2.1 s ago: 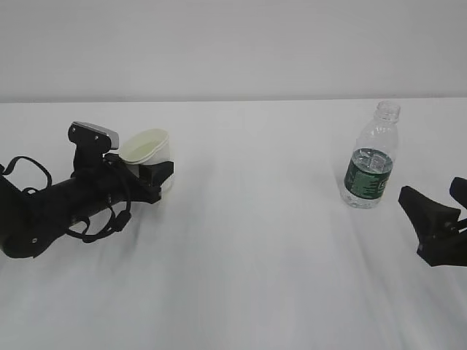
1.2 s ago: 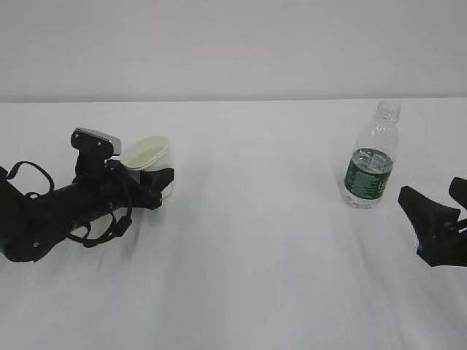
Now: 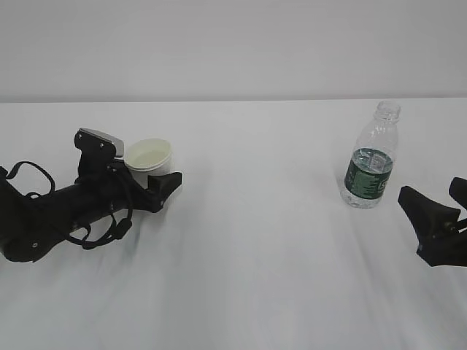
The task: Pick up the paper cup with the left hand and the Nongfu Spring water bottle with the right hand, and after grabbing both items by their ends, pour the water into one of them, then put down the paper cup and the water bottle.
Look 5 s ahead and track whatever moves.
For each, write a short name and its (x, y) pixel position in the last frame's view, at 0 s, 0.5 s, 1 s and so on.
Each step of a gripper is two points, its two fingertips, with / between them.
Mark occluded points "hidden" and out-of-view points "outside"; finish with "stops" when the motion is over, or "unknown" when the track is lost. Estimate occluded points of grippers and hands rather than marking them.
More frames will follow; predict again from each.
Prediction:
robot's left gripper: (153, 166)/(180, 178) (142, 173)/(172, 184) (119, 168)/(151, 177) (103, 191)/(136, 199) (80, 195)/(115, 199) (61, 154)/(98, 156) (35, 131)/(75, 129) (26, 77)/(67, 73) (16, 32)/(59, 24) outside outside
robot's right gripper: (403, 195)/(446, 186) (403, 195)/(446, 186) (403, 195)/(446, 186) (404, 201)/(448, 194) (408, 213)/(451, 208) (409, 192)/(452, 190) (408, 148)/(449, 150) (412, 104)/(453, 109) (409, 50)/(450, 57) outside outside

